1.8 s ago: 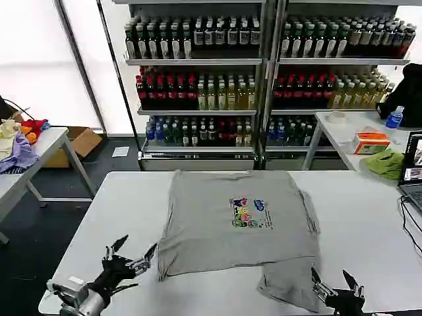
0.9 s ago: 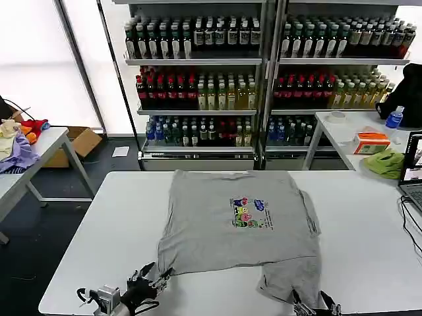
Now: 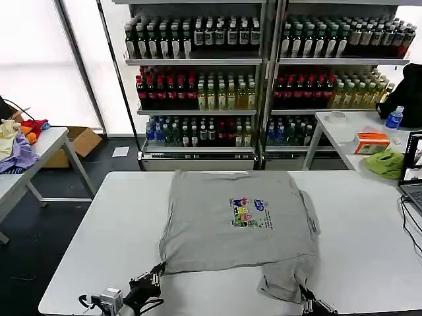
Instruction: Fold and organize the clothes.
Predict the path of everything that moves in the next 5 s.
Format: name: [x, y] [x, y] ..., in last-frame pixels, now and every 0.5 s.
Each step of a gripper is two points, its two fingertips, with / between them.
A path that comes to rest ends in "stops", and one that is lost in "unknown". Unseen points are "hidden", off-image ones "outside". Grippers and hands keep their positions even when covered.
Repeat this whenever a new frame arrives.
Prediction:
gray printed shirt: [241, 227] [232, 232] [227, 232] [227, 221] [226, 213] [226, 211] [226, 211] [226, 211] [227, 211] [227, 213] [224, 227]
robot's left gripper: [164, 263]/[165, 263] [151, 268]/[151, 268] [145, 271]/[146, 272] [151, 235]/[152, 235] [148, 208]/[168, 211] [139, 206]/[159, 208] [143, 227]/[164, 230] [162, 237]/[162, 237] [164, 238]/[164, 238] [162, 240]/[162, 240] [156, 253]/[156, 253]
robot's right gripper: [300, 282]/[300, 282] [291, 292]/[291, 292] [294, 256]/[294, 256] [299, 215]/[299, 215] [276, 199]/[298, 200] [269, 196]/[290, 196] [281, 220]/[304, 220] [292, 236]/[292, 236] [289, 238]/[289, 238] [291, 242]/[291, 242] [291, 268]/[291, 268]

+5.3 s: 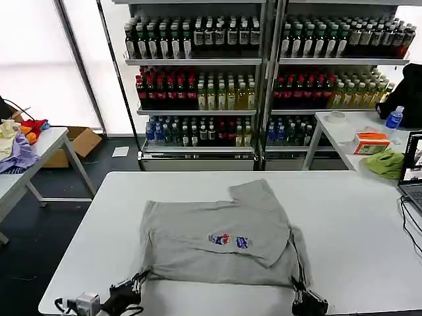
gray printed shirt: [222, 240] [216, 252] [214, 253] [214, 253] [214, 253] [214, 253] [213, 252] [211, 250] [210, 247] [208, 250] [208, 266]
robot's left gripper: [139, 271]/[157, 274] [113, 283]/[138, 287] [99, 246]/[124, 251] [125, 213]/[144, 219] [135, 211]/[152, 215] [152, 216]/[152, 216] [154, 217]/[154, 217] [150, 215]/[151, 215] [149, 200]/[150, 200] [148, 202]/[148, 202] [139, 225]/[160, 234]
robot's right gripper: [293, 280]/[295, 280] [285, 270]/[312, 268] [278, 219]/[300, 215] [260, 193]/[278, 189] [255, 193]/[255, 193] [252, 194]/[252, 194] [253, 193]/[253, 193] [254, 188]/[254, 188] [258, 188]/[258, 188] [268, 208]/[268, 208] [267, 244]/[289, 244]

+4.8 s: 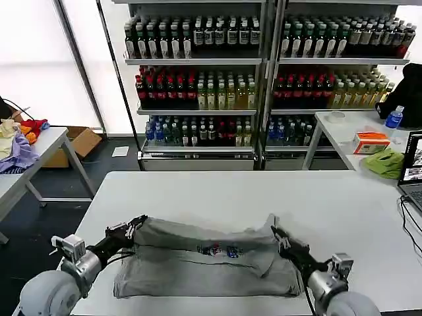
gray printed shirt: [208, 260] [210, 266] [212, 267] [213, 267] [213, 267] [213, 267] [179, 264] [131, 260] [155, 262] [166, 265] [166, 265]
robot's left gripper: [147, 218]/[147, 218] [138, 236]/[159, 247] [119, 238]/[144, 246] [117, 258]/[143, 260] [131, 268]/[132, 268] [135, 268]/[136, 268] [96, 250]/[97, 250] [48, 221]/[49, 221] [133, 219]/[134, 219] [177, 245]/[199, 247] [185, 246]/[208, 247]
robot's right gripper: [274, 236]/[274, 236] [274, 244]/[298, 242] [291, 233]/[316, 230] [296, 235]/[322, 232] [297, 235]/[322, 232] [297, 233]/[323, 231] [298, 231]/[324, 229] [295, 231]/[320, 229] [294, 231]/[320, 230] [293, 232]/[319, 231] [288, 230]/[314, 228]

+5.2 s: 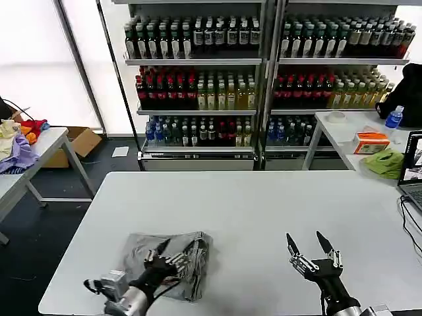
gray printed shirt: [166, 265] [166, 265] [166, 265] [167, 265] [167, 263] [135, 250] [127, 241] [130, 236] [182, 245] [192, 247] [192, 247]
robot's left gripper: [171, 240]/[195, 241] [130, 240]/[154, 240] [120, 253]/[143, 253] [141, 258]/[141, 258] [147, 253]/[147, 253] [95, 230]/[95, 230] [62, 205]/[62, 205] [159, 226]/[163, 227] [210, 229]/[231, 231] [158, 204]/[181, 203] [129, 204]/[153, 200]
robot's right gripper: [286, 230]/[312, 228] [281, 229]/[307, 226] [282, 231]/[308, 228] [285, 229]/[311, 226] [287, 228]/[312, 225] [288, 227]/[313, 224] [286, 229]/[311, 226] [282, 237]/[307, 235] [262, 243]/[286, 242] [231, 243]/[231, 243] [224, 245]/[224, 245]

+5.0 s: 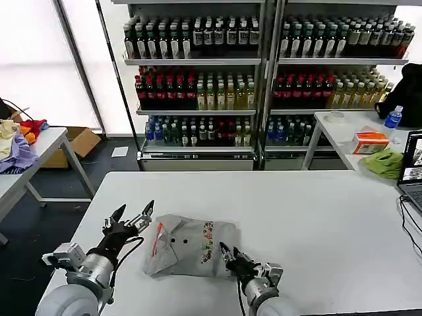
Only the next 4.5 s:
gray printed shirt: [192, 247] [226, 245] [232, 244] [238, 244] [243, 244] stops
robot's left gripper: [129, 204]/[153, 200] [128, 208]/[151, 204] [128, 209]/[152, 205] [128, 210]/[151, 208] [127, 214]/[151, 212] [126, 207]/[151, 207] [119, 204]/[146, 207] [107, 207]/[135, 209] [102, 210]/[131, 213] [103, 208]/[132, 213]
robot's right gripper: [224, 245]/[224, 245] [255, 229]/[263, 228] [280, 220]/[303, 217] [251, 214]/[274, 210] [242, 233]/[263, 229] [258, 213]/[282, 210] [305, 211]/[332, 208] [315, 220]/[341, 217] [323, 225]/[349, 224] [330, 225]/[356, 224]

